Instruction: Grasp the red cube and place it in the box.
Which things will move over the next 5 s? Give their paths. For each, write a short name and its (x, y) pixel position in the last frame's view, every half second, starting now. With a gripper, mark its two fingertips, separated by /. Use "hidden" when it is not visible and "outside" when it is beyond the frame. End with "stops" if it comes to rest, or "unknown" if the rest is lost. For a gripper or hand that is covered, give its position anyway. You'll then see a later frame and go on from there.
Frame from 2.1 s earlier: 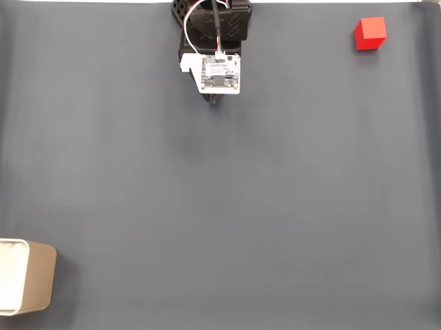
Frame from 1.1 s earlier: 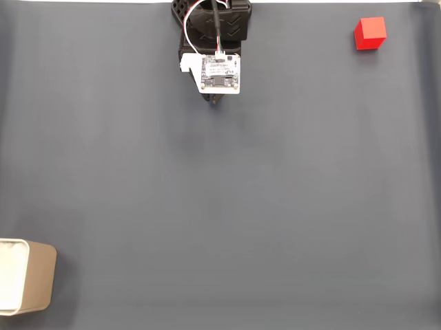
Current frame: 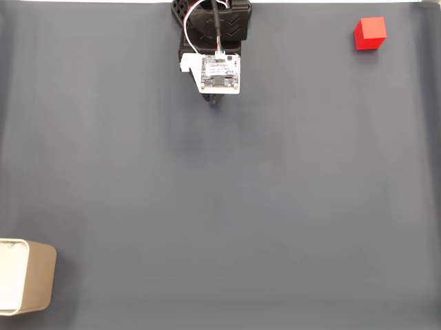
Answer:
black robot gripper: (208, 101)/(214, 103) (209, 113)/(215, 115) (205, 129)/(211, 131) (214, 135)/(223, 136) (256, 140)/(265, 139) (316, 110)/(323, 106) (349, 67)/(355, 60) (364, 25)/(368, 16) (365, 11)/(367, 2) stops

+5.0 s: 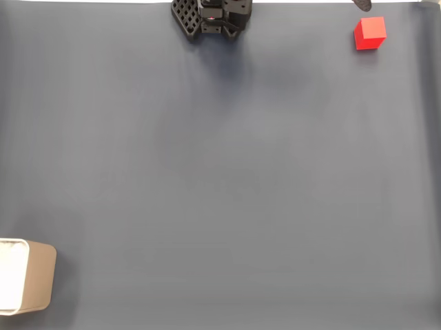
black robot gripper: (368, 11)/(370, 0) (370, 14)/(371, 0) (366, 24)/(369, 0) (369, 27)/(371, 0) (374, 34)/(376, 0) (370, 43)/(373, 8) (372, 46)/(374, 11) (373, 49)/(375, 14) (374, 47)/(375, 15) (375, 44)/(374, 17) (375, 43)/(374, 20)

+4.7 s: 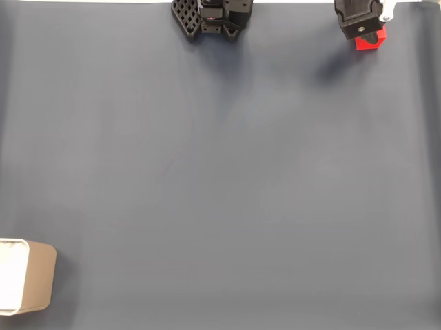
red cube: (370, 33) (370, 33) (369, 34) (369, 34) (385, 44) (393, 77) (374, 141) (308, 202) (207, 229) (110, 243) (52, 263)
black robot gripper: (375, 43)/(374, 19) (375, 43)/(374, 20) (375, 43)/(373, 22) (375, 43)/(374, 22) (389, 54)/(391, 31) (391, 87)/(402, 63) (364, 150)/(390, 128) (289, 206)/(329, 195) (185, 227)/(229, 231) (90, 234)/(132, 252) (32, 252)/(68, 276)

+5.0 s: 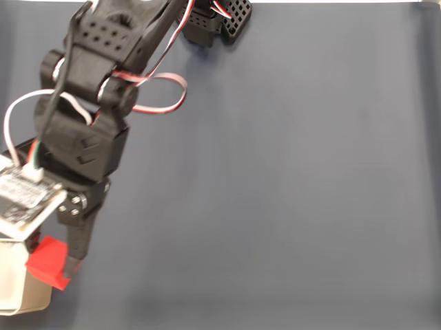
red cube: (52, 263) (18, 266) (2, 270) (0, 274) (1, 275) (4, 277) (8, 279) stops
black robot gripper: (32, 252)/(68, 276) (9, 255)/(26, 282) (0, 253)/(5, 282) (0, 250)/(0, 279) (0, 250)/(1, 281) (0, 250)/(9, 291) (0, 250)/(16, 302) (0, 250)/(19, 304) (0, 250)/(17, 304) (0, 250)/(3, 267) (38, 242)/(43, 249)

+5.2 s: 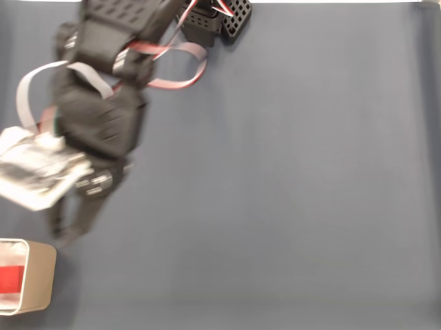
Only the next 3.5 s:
black robot gripper: (56, 238)/(65, 244) (215, 181)/(225, 182) (227, 144)/(236, 144) (220, 129)/(227, 130) (212, 115)/(218, 117) (210, 108)/(216, 110) (209, 104)/(215, 106) (209, 101)/(215, 103)

